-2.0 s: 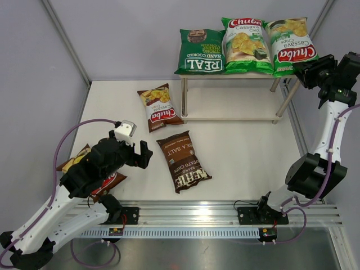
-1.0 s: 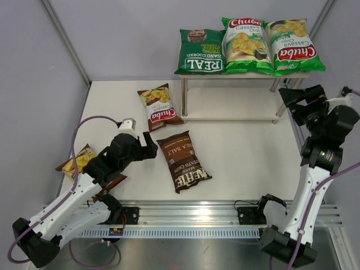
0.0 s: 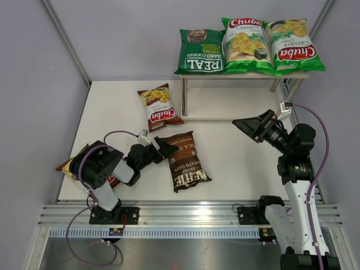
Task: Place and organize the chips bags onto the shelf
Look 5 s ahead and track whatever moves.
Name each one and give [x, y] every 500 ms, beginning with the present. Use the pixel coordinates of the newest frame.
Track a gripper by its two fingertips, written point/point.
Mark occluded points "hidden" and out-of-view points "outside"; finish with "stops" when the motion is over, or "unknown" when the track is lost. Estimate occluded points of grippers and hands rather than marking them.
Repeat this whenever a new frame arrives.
dark brown Kettle chips bag: [185, 161] [176, 156] [155, 144] [148, 134] [152, 130] [155, 131] [159, 133] [182, 135] [208, 131] [210, 118] [209, 104]
robot's left gripper: [170, 152]/[178, 147] [170, 150]/[171, 149] [146, 136]/[146, 136] [134, 129]/[134, 129] [138, 126]/[138, 125] [141, 127]/[141, 127] [145, 128]/[144, 127] [134, 130]/[140, 120] [124, 140]/[141, 133] [127, 143]/[146, 139] [125, 144]/[144, 142]
robot's right gripper: [234, 121]/[238, 125] [231, 124]/[237, 129] [199, 153]/[204, 158] [171, 154]/[175, 154] [167, 148]/[171, 147] [171, 144]/[176, 144] [172, 144]/[174, 143] [186, 146]/[188, 145] [211, 140]/[213, 142] [223, 121]/[226, 124] [214, 109]/[216, 112]

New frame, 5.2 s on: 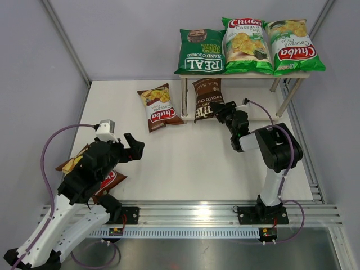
dark brown Kettle chips bag: [209, 98] [200, 96] stops
brown Chuba cassava chips bag: [160, 107] [160, 107] [160, 107] [160, 107] [160, 107] [160, 107] [160, 107] [156, 107] [149, 112] [145, 125] [141, 129]
robot's left gripper: [124, 145]/[143, 143] [123, 145]/[143, 143] [123, 145]/[142, 143] [124, 146]/[143, 144] [131, 141]/[150, 136] [133, 126]/[146, 117] [143, 114]/[153, 106] [148, 111]/[154, 105] [143, 112]/[145, 109] [138, 127]/[139, 124] [132, 133]/[132, 130]
robot's right gripper: [211, 103]/[213, 106] [202, 104]/[204, 107] [201, 104]/[205, 112] [207, 108]/[213, 118] [215, 110]/[226, 121] [215, 128]/[228, 132] [212, 145]/[222, 145] [212, 148]/[221, 148] [210, 147]/[219, 148] [196, 150]/[203, 155] [166, 145]/[174, 146]

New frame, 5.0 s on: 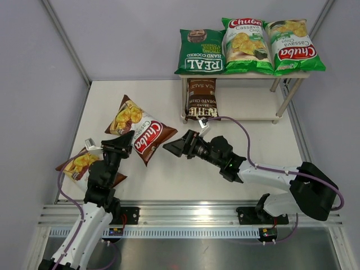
brown Chuba cassava chips bag: [141, 129] [146, 130] [147, 129] [163, 135] [195, 128] [228, 113] [245, 102] [239, 104] [239, 100] [238, 96] [233, 96]
robot's left gripper: [133, 133]/[132, 131] [141, 134]/[140, 132] [144, 135]/[143, 133] [137, 139]/[139, 134] [122, 146]/[134, 138] [127, 147]/[143, 142] [131, 150]/[148, 149] stops
robot's right gripper: [164, 145]/[173, 146] [156, 143]/[165, 142] [158, 141]/[165, 140] [170, 147]/[175, 144] [204, 140]/[209, 140] [227, 122]/[232, 125] [246, 108]/[248, 112] [241, 112]/[243, 115] [241, 106]/[243, 109] [238, 103]/[240, 107] [233, 104]/[235, 108]

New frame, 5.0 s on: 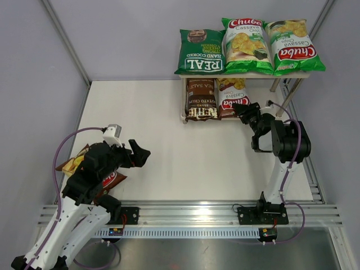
brown Chuba cassava chips bag: [91, 172] [91, 172] [91, 172] [91, 172] [91, 172] [92, 170] [100, 163] [106, 159] [116, 155] [128, 150] [131, 149]
robot's left gripper: [132, 151]/[149, 151] [132, 151]/[149, 152] [131, 150]/[149, 151] [108, 157]/[126, 146] [75, 184]/[83, 163] [76, 193]/[79, 172] [87, 177]/[88, 160] [90, 160]/[90, 160] [98, 153]/[98, 153] [117, 143]/[117, 143] [119, 141]/[119, 141]
robot's right gripper: [233, 104]/[235, 108] [232, 103]/[237, 112] [237, 108]/[245, 120] [241, 111]/[251, 122] [232, 122]/[242, 129] [229, 127]/[237, 133] [229, 127]/[237, 132] [228, 127]/[237, 133] [227, 126]/[235, 132] [211, 138]/[216, 144] [201, 144]/[206, 150]

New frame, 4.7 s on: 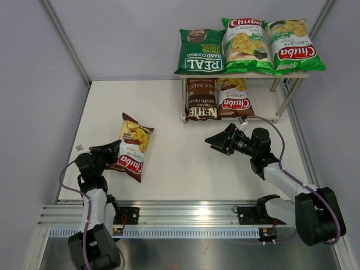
brown Chuba cassava chips bag: [132, 147] [131, 151] [129, 154] [129, 154] [130, 152] [132, 136] [134, 123] [134, 115] [132, 111] [132, 110] [146, 116]
robot's left gripper: [119, 140]/[119, 140] [117, 141]/[117, 141] [115, 152]/[119, 143] [118, 158]/[129, 145] [124, 152]/[128, 147] [126, 138]/[126, 133] [129, 127]/[126, 122] [127, 118]/[123, 114] [128, 116]/[123, 113] [125, 117]/[120, 114] [129, 123]/[118, 115]
robot's right gripper: [206, 140]/[211, 146] [198, 146]/[205, 151] [198, 146]/[206, 152] [199, 147]/[207, 151] [199, 147]/[207, 151] [194, 146]/[201, 150] [179, 146]/[185, 146] [153, 139]/[162, 135] [140, 136]/[149, 128] [135, 130]/[143, 122] [144, 130]/[149, 124]

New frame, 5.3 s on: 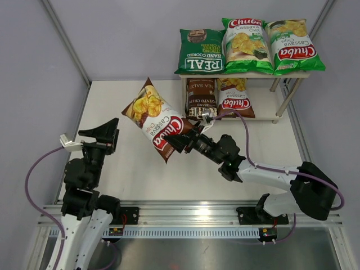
brown Chuba cassava chips bag: [157, 120] [200, 130] [221, 118] [241, 102] [255, 94] [267, 88] [266, 92] [264, 96] [265, 99] stops
robot's left gripper: [117, 129]/[116, 118] [109, 143]/[125, 134] [109, 145]/[129, 140] [111, 144]/[131, 142] [112, 145]/[132, 143] [113, 145]/[133, 143] [115, 144]/[134, 144] stops
robot's right gripper: [164, 136]/[168, 132] [203, 143]/[208, 141] [219, 128]/[223, 129] [237, 109]/[240, 112] [259, 93]/[261, 96] [263, 94]/[267, 97] [264, 98]/[268, 101] [261, 104]/[265, 106] [264, 108]/[266, 112] [266, 106]/[268, 117] [269, 115]/[269, 119]

